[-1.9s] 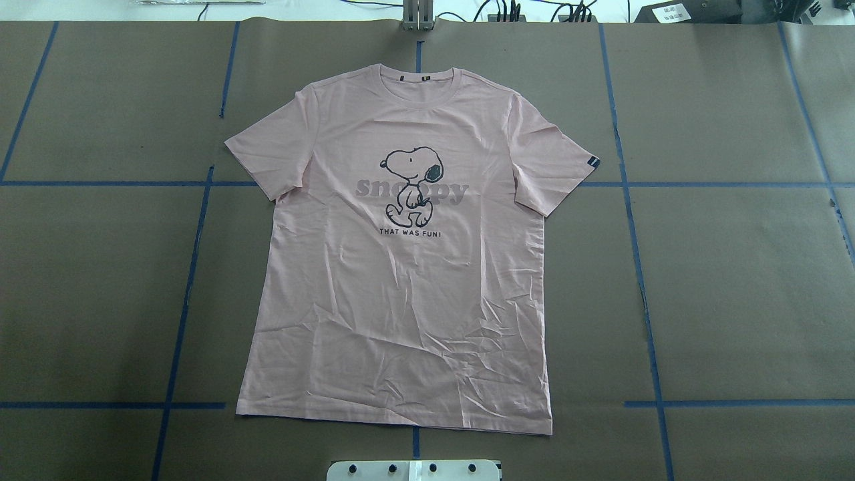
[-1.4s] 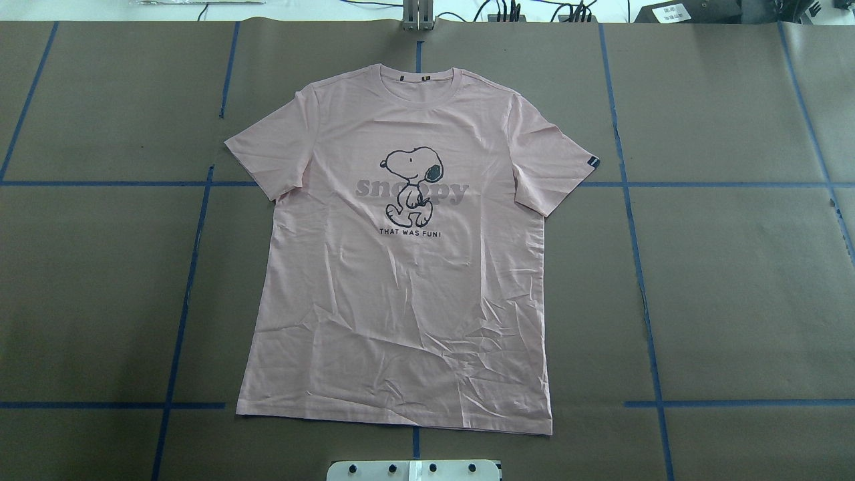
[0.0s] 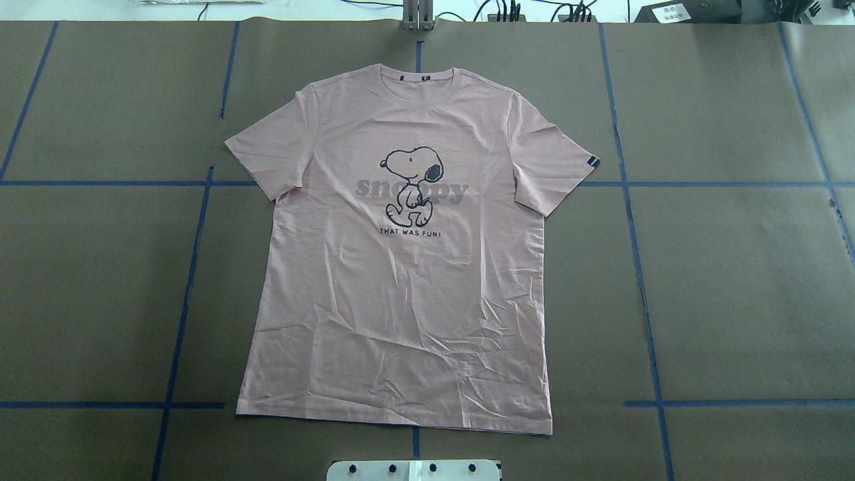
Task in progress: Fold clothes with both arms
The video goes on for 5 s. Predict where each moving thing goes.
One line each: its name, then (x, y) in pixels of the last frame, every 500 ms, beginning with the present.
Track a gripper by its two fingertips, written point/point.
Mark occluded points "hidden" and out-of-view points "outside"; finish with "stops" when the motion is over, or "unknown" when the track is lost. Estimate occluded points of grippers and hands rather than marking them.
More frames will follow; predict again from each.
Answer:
robot's right gripper: outside (748, 70)/(795, 64) (635, 104)/(671, 103) (589, 143)/(617, 143) (585, 157)/(610, 156) (583, 159)/(608, 159) (582, 158)/(600, 158) (582, 160)/(599, 160) (587, 159)/(592, 159) (559, 138)/(560, 138) (508, 134)/(509, 134)

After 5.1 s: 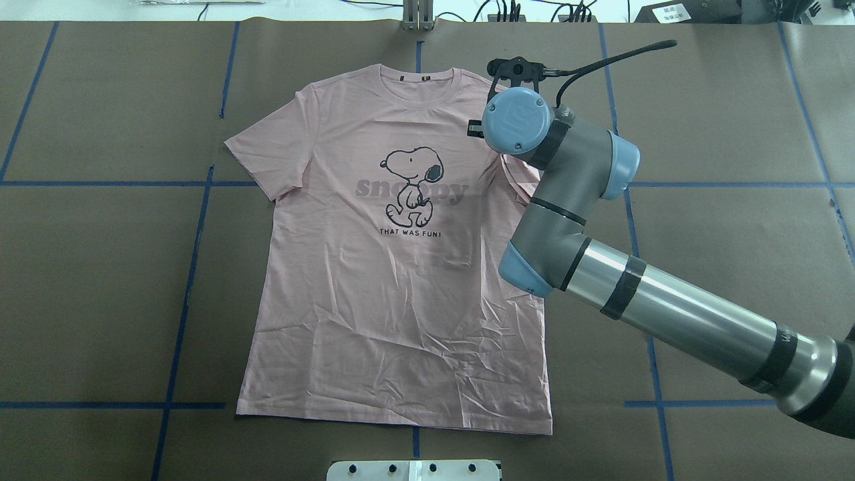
robot's left gripper: outside outside outside outside/(2, 76) (84, 73)/(123, 80) (185, 106)/(219, 108) (215, 135)/(243, 136) (220, 144)/(247, 145) (228, 143)/(247, 144) (244, 138)/(245, 138) (275, 126)/(276, 126)
robot's right gripper: (501, 136)/(501, 136) (485, 140)/(486, 140) (471, 138)/(485, 139) (475, 98)/(523, 95) (584, 63)/(632, 55) (626, 63)/(674, 53) stops

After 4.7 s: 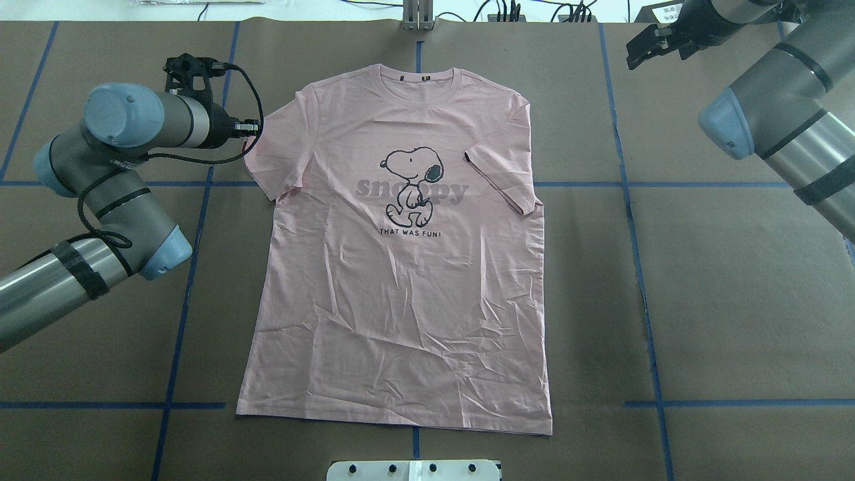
robot's left gripper: (252, 132)/(253, 132) (306, 127)/(306, 127) (330, 134)/(330, 134) (339, 138)/(343, 137) (319, 137)/(361, 135) (282, 171)/(331, 172) (244, 244)/(293, 245) (226, 346)/(272, 343) (233, 401)/(271, 398) (238, 412)/(264, 409) (235, 414)/(261, 411)
robot's right gripper: (629, 65)/(677, 55) (629, 65)/(677, 55) (629, 65)/(676, 56) (627, 66)/(675, 56) (599, 72)/(648, 68) (519, 178)/(571, 184) (486, 316)/(537, 325) (493, 369)/(542, 377) stops

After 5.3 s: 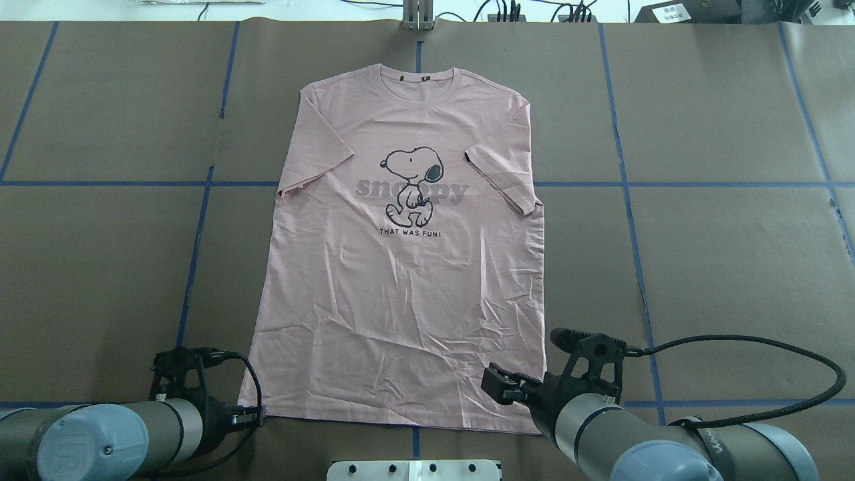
robot's left gripper: (237, 414)/(262, 412) (252, 414)/(252, 414) (253, 413)/(254, 413) (257, 410)/(257, 410) stops
robot's right gripper: (492, 370)/(543, 377) (492, 370)/(543, 377) (500, 379)/(546, 390) (522, 408)/(557, 419) (534, 421)/(568, 431) (536, 425)/(567, 434) (536, 427)/(565, 436) (538, 428)/(562, 435) (539, 425)/(562, 432) (535, 424)/(558, 431) (536, 423)/(553, 428)

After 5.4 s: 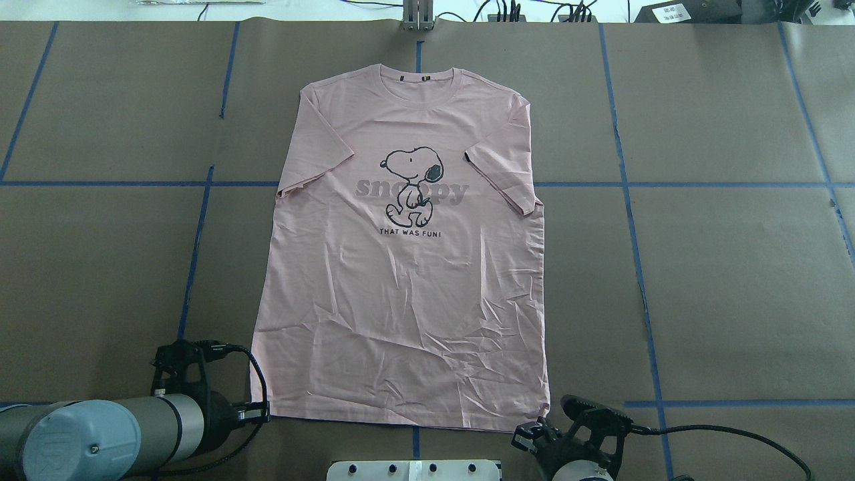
pink Snoopy T-shirt: (405, 257) (406, 263) (405, 283) (403, 265) (401, 228) (400, 219) (397, 211) stops
robot's left gripper: (261, 408)/(261, 408) (256, 419)/(257, 419) (250, 420)/(250, 420) (269, 320)/(270, 320) (256, 216)/(257, 216) (257, 163)/(258, 163) (263, 148)/(264, 148) (260, 150)/(261, 150) (266, 146)/(266, 147) (250, 143)/(283, 147) (219, 161)/(267, 168)
robot's right gripper: (540, 419)/(540, 419) (545, 405)/(546, 406) (575, 417)/(575, 418) (543, 336)/(544, 337) (535, 230)/(535, 230) (527, 163)/(528, 163) (516, 134)/(517, 134) (522, 129)/(522, 129) (525, 128)/(526, 128) (505, 130)/(533, 135) (494, 127)/(542, 133)

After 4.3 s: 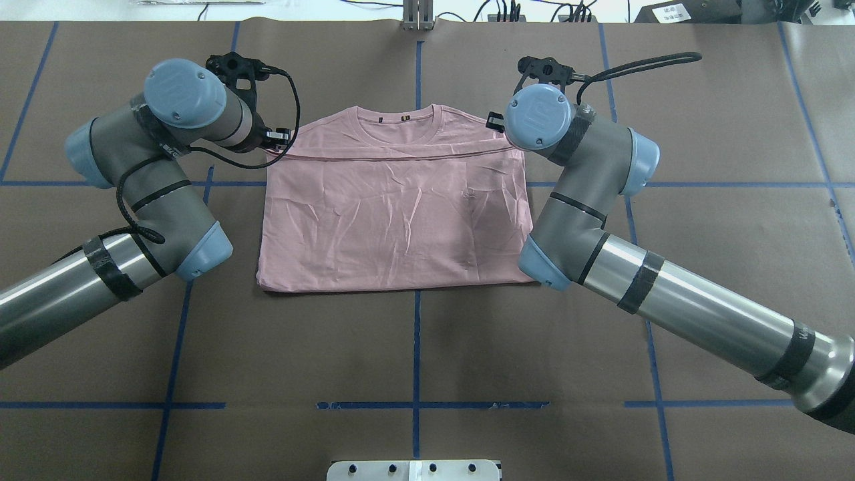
pink Snoopy T-shirt: (397, 206) (397, 206) (397, 206) (397, 206) (397, 206) (391, 202) (372, 188) (347, 169) (339, 159) (334, 152) (334, 152)
robot's left gripper: (258, 145)/(276, 147) (230, 146)/(278, 154) (218, 213)/(263, 215) (252, 265)/(280, 264) (260, 275)/(281, 274) (267, 267)/(267, 267) (219, 177)/(220, 177) (225, 86)/(225, 86) (213, 68)/(231, 73) (183, 65)/(225, 78) (181, 65)/(224, 79)
robot's right gripper: (512, 131)/(532, 136) (492, 126)/(540, 132) (498, 129)/(547, 134) (499, 129)/(548, 135) (501, 130)/(550, 135) (499, 133)/(547, 138) (497, 134)/(546, 139) (496, 134)/(545, 139) (489, 130)/(537, 136) (430, 129)/(469, 139) (423, 156)/(456, 164)

